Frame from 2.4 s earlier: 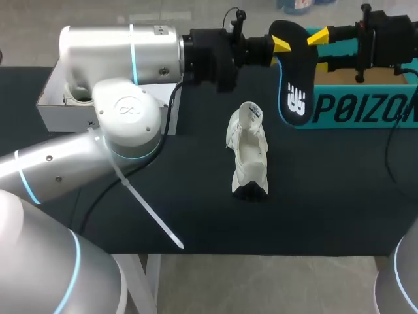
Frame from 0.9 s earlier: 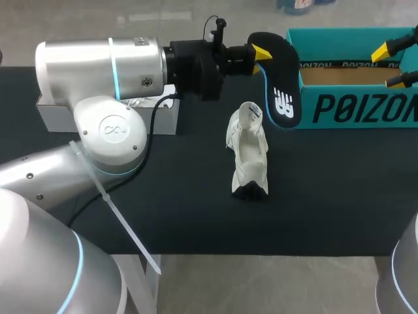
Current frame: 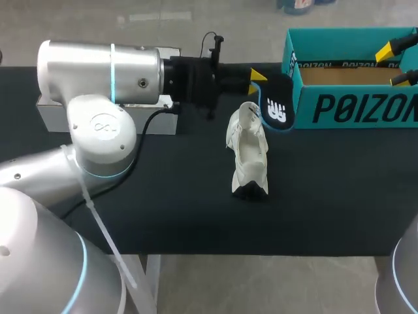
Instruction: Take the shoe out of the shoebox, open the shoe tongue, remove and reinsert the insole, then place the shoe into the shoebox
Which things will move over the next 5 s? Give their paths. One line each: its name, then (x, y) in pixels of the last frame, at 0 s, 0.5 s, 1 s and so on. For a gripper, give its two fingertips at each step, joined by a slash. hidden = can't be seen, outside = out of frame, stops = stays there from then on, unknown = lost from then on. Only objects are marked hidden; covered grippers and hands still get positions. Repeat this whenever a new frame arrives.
black insole with blue edge: (275, 101) (263, 110) (261, 142) (258, 164) (250, 165) (250, 161) (253, 155) (253, 156) (253, 155) stops
robot's left gripper: (264, 82)/(264, 84) (254, 95)/(254, 97) (257, 137)/(256, 139) (253, 155)/(252, 157) (248, 155)/(247, 156) (246, 153)/(245, 155) (253, 151)/(252, 152) (258, 143)/(249, 158) (250, 153)/(249, 155) (252, 149)/(251, 151) (259, 143)/(251, 158)

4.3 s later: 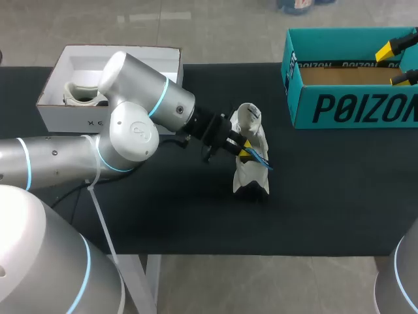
robot's left gripper: (251, 153)/(250, 154) (255, 149)/(252, 155) (257, 146)/(249, 161) (251, 153)/(250, 154) (259, 142)/(252, 153) (254, 151)/(252, 154) (249, 150)/(248, 151) (256, 146)/(249, 158) (252, 156)/(251, 157) (254, 154)/(253, 156) (250, 155)/(248, 157)

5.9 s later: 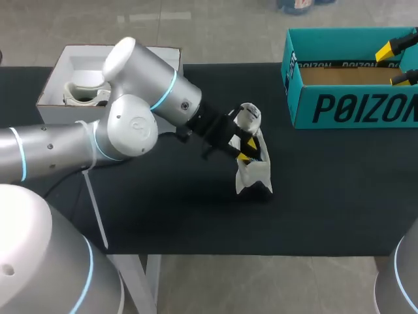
robot's left gripper: (254, 151)/(248, 158) (256, 149)/(244, 161) (245, 152)/(245, 152) (248, 158)/(248, 158) (250, 167)/(250, 167) (246, 157)/(246, 157) (241, 173)/(241, 173) (248, 178)/(248, 178) (258, 179)/(258, 179) (265, 175)/(265, 175) (252, 168)/(252, 168)

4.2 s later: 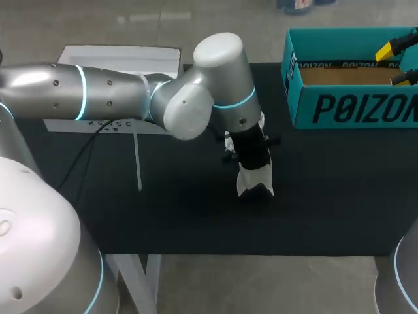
robot's left gripper: (260, 177)/(260, 177) (261, 172)/(261, 172) (250, 172)/(250, 172) (250, 156)/(250, 156) (256, 147)/(243, 150) (263, 140)/(233, 146) (261, 134)/(231, 139) (252, 111)/(223, 117) (249, 110)/(243, 112) (246, 136)/(246, 136) (248, 125)/(248, 125)

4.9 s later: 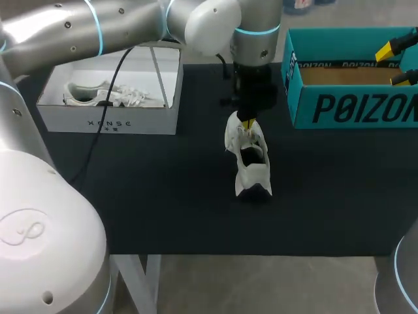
white sneaker with black trim: (249, 154) (249, 154) (249, 154) (249, 154) (249, 154) (249, 154) (249, 154) (249, 152) (252, 143) (263, 136) (258, 131)
robot's left gripper: (246, 128)/(246, 128) (253, 120)/(253, 120) (252, 124)/(252, 124) (255, 138)/(254, 145) (263, 147)/(262, 174) (255, 158)/(256, 186) (255, 170)/(257, 195) (253, 187)/(254, 196) (250, 183)/(249, 187) (240, 170)/(237, 173) (241, 169)/(238, 172)

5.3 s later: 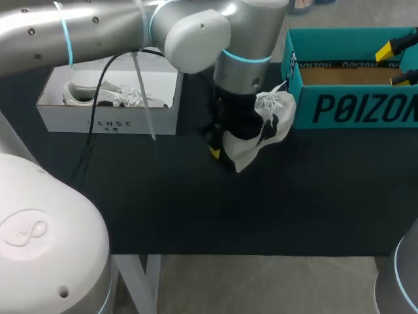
white sneaker with black trim: (255, 128) (237, 113) (238, 114) (222, 116) (183, 98) (161, 81) (150, 72) (137, 66) (123, 60) (112, 53) (114, 57)
robot's left gripper: (222, 155)/(217, 157) (191, 130)/(185, 130) (191, 130)/(185, 130) (172, 126)/(166, 125) (129, 92)/(123, 90) (102, 68)/(96, 66) (103, 67)/(98, 65) (90, 61)/(85, 58) (74, 51)/(69, 49) (60, 43)/(55, 41) (66, 46)/(61, 44)

